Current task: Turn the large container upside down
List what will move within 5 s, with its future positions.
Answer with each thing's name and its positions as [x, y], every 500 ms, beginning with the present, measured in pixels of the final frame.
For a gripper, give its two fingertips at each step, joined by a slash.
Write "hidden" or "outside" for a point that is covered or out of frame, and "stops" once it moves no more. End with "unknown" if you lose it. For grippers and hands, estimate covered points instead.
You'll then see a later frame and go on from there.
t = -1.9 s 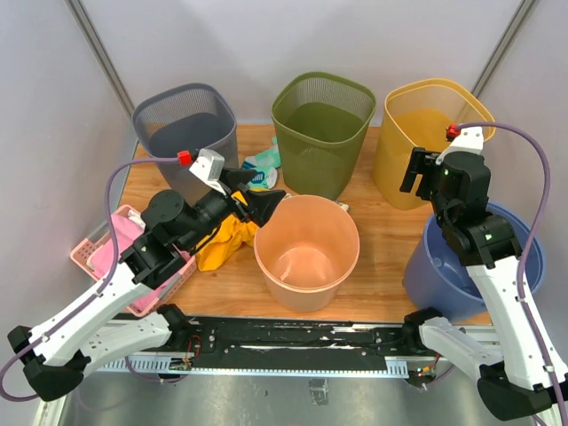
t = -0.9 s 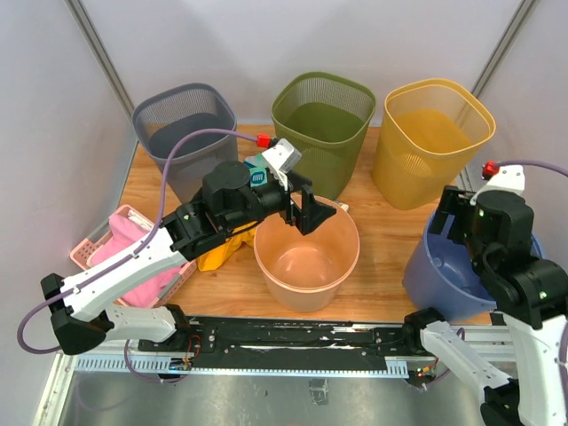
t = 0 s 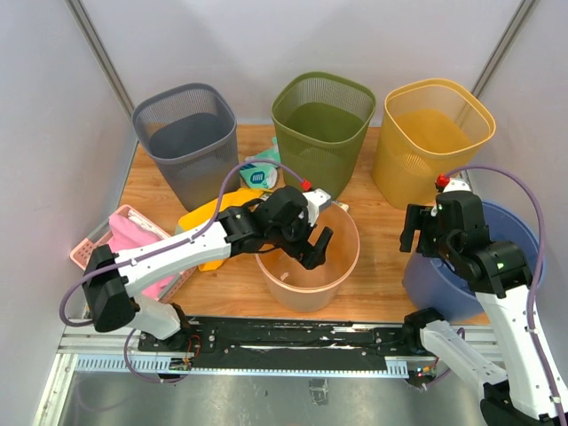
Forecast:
blue plastic bucket: [473, 263] [473, 263] [464, 250] [384, 232] [350, 236] [352, 247] [360, 251] [377, 253] stops
peach capybara bucket: [306, 252] [279, 254] [255, 261] [244, 263] stops
robot's left gripper: [301, 239]/[324, 259] [253, 230]/[283, 246] [231, 216]/[265, 228] [240, 198]/[274, 212] [265, 180]/[296, 195] [314, 188]/[343, 201] [323, 192]/[351, 205] [326, 201]/[353, 214] [307, 221]/[332, 224] [320, 226]/[339, 227] [322, 230]/[340, 229]
robot's right gripper: [403, 237]/[436, 240] [404, 235]/[432, 237] [415, 234]/[417, 234] [373, 208]/[375, 208] [371, 206]/[372, 208] [391, 227]/[413, 238] [414, 232]/[425, 235] [436, 234]/[439, 235] stops

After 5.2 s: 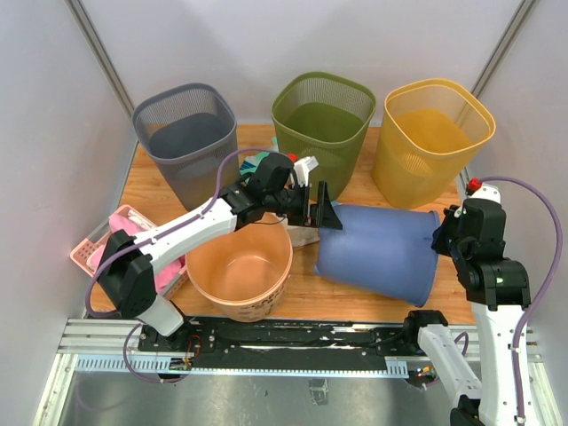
blue plastic bucket: [380, 253] [380, 253] [381, 253] [373, 250] [357, 260] [356, 279] [357, 280] [370, 276] [394, 269] [416, 263] [416, 263]
peach capybara bucket: [240, 264] [240, 264] [240, 264] [240, 264] [240, 264] [240, 264] [240, 264] [240, 264] [245, 261] [254, 256] [257, 256]
robot's left gripper: [320, 225]/[342, 226] [319, 230]/[342, 234] [325, 233]/[343, 235] [328, 225]/[344, 223] [367, 203]/[371, 207] [367, 193]/[380, 201] [315, 234]/[331, 250] [330, 252]/[342, 270] [367, 224]/[383, 236] [403, 207]/[420, 217] [370, 174]/[392, 190]
robot's right gripper: [437, 233]/[440, 234] [437, 233]/[440, 234] [439, 233]/[442, 234] [442, 230]/[445, 231] [414, 254]/[416, 255] [417, 235]/[441, 247] [396, 223]/[422, 221] [394, 238]/[420, 237] [429, 233]/[459, 241] [464, 238]/[497, 255] [420, 212]/[451, 215]

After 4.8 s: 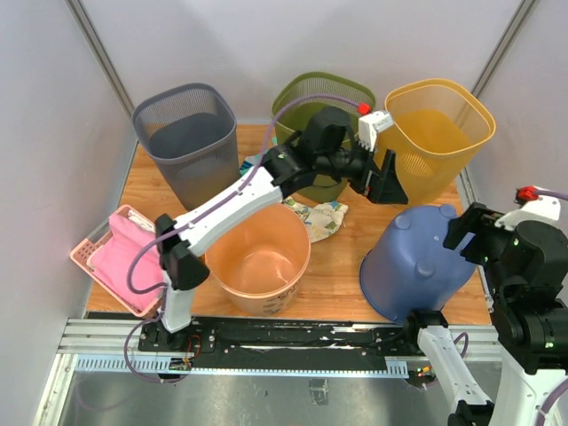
blue plastic bucket: [416, 263] [416, 263] [436, 262] [464, 265] [477, 266] stops
peach capybara bucket: [257, 256] [257, 256] [257, 256] [257, 256] [257, 256] [288, 248] [319, 248] [329, 249] [325, 257] [323, 261] [318, 266]
robot's left gripper: [388, 185]/[408, 200] [293, 153]/[320, 165] [255, 174]/[286, 182] [278, 195]/[308, 209] [297, 236]/[326, 250] [323, 248]/[324, 249] [347, 240]/[348, 241] [326, 224]/[327, 224] [301, 226]/[317, 222] [276, 219]/[301, 221] [269, 230]/[293, 237]
robot's right gripper: [451, 219]/[486, 229] [376, 215]/[400, 212] [357, 230]/[386, 225] [398, 227]/[432, 228] [388, 201]/[421, 202] [408, 199]/[435, 201] [442, 191]/[475, 195] [413, 195]/[447, 194] [387, 205]/[417, 202] [368, 230]/[398, 232] [366, 244]/[393, 254]

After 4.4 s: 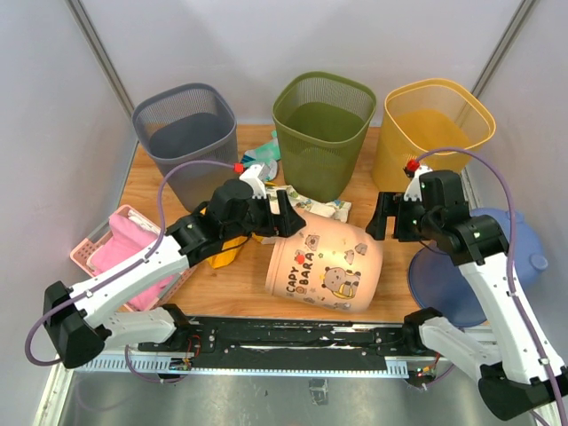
peach capybara bucket: [324, 261] [319, 265] [313, 269] [309, 272] [310, 272] [310, 272] [313, 269] [326, 287] [328, 293] [320, 284] [316, 280]
robot's left gripper: [278, 218]/[304, 220] [269, 229]/[295, 236] [275, 233]/[284, 234] [276, 226]/[282, 227] [279, 224]/[285, 224] [278, 224]/[283, 224] [276, 222]/[281, 222] [286, 251]/[286, 251] [294, 244]/[299, 244] [260, 209]/[289, 208] [260, 265]/[281, 263]
robot's right gripper: [368, 229]/[398, 229] [367, 242]/[394, 251] [359, 249]/[382, 264] [351, 248]/[370, 266] [362, 244]/[383, 262] [360, 261]/[379, 281] [351, 248]/[367, 265] [354, 219]/[371, 227] [344, 229]/[363, 236] [355, 227]/[382, 227] [343, 238]/[367, 236]

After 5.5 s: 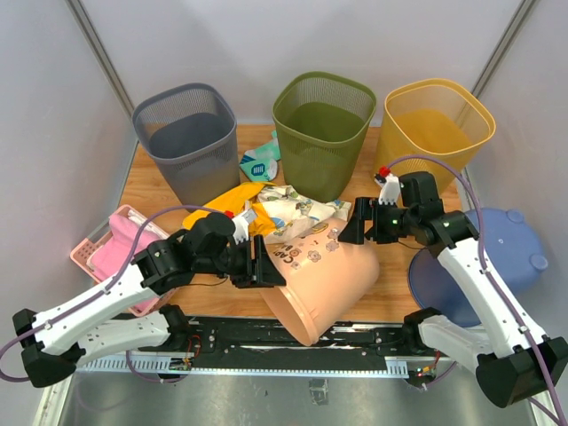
peach capybara bucket: [316, 280] [320, 262] [321, 231] [334, 238] [337, 243] [338, 249] [367, 259] [367, 259] [367, 259] [373, 257] [382, 257]
robot's left gripper: [274, 283]/[285, 281] [288, 279]/[290, 278] [283, 285]/[284, 285] [302, 272]/[304, 271] [271, 248]/[296, 247] [270, 220]/[295, 216] [323, 227]/[342, 231] [285, 196]/[312, 201] [203, 177]/[236, 169] [197, 144]/[233, 134] [208, 108]/[241, 99]
robot's right gripper: [340, 238]/[363, 237] [347, 231]/[367, 234] [351, 217]/[366, 215] [340, 246]/[348, 240] [354, 229]/[374, 218] [388, 212]/[420, 208] [397, 208]/[431, 205] [359, 214]/[382, 199] [300, 241]/[322, 219] [336, 229]/[361, 208] [338, 215]/[365, 192]

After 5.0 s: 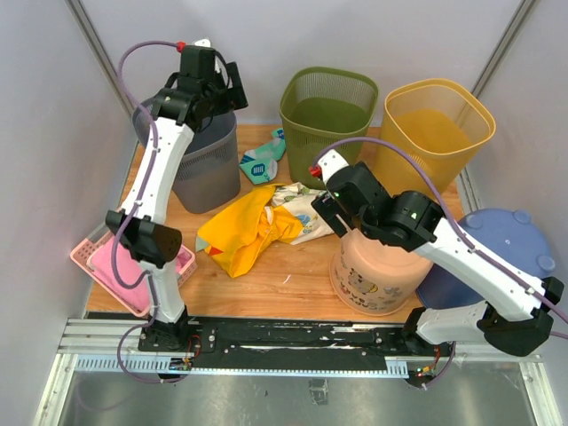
peach capybara bucket: [382, 256] [382, 256] [382, 256] [382, 256] [382, 256] [382, 256] [382, 256] [379, 249] [375, 239] [375, 236] [375, 234]
grey mesh bin: [189, 145] [185, 137] [206, 136] [202, 144] [213, 162] [213, 162] [213, 162] [214, 164] [214, 164] [210, 162] [208, 162]
green mesh bin: [327, 126] [327, 126] [327, 126] [327, 126] [327, 126] [327, 126] [327, 126] [335, 121] [338, 115] stops
robot's left gripper: [210, 107]/[241, 99] [224, 114]/[226, 113] [211, 101]/[211, 101] [184, 117]/[184, 117] [160, 160]/[183, 144] [145, 153]/[172, 138] [149, 165]/[173, 150] [148, 169]/[170, 155] [150, 172]/[173, 157] [155, 171]/[164, 165] [156, 167]/[162, 163]
robot's right gripper: [337, 214]/[364, 191] [331, 213]/[357, 189] [331, 202]/[358, 182] [325, 205]/[352, 185] [324, 208]/[350, 188] [286, 172]/[311, 158] [247, 155]/[270, 150] [250, 135]/[273, 134] [248, 132]/[269, 134] [238, 137]/[256, 139] [240, 131]/[255, 134]

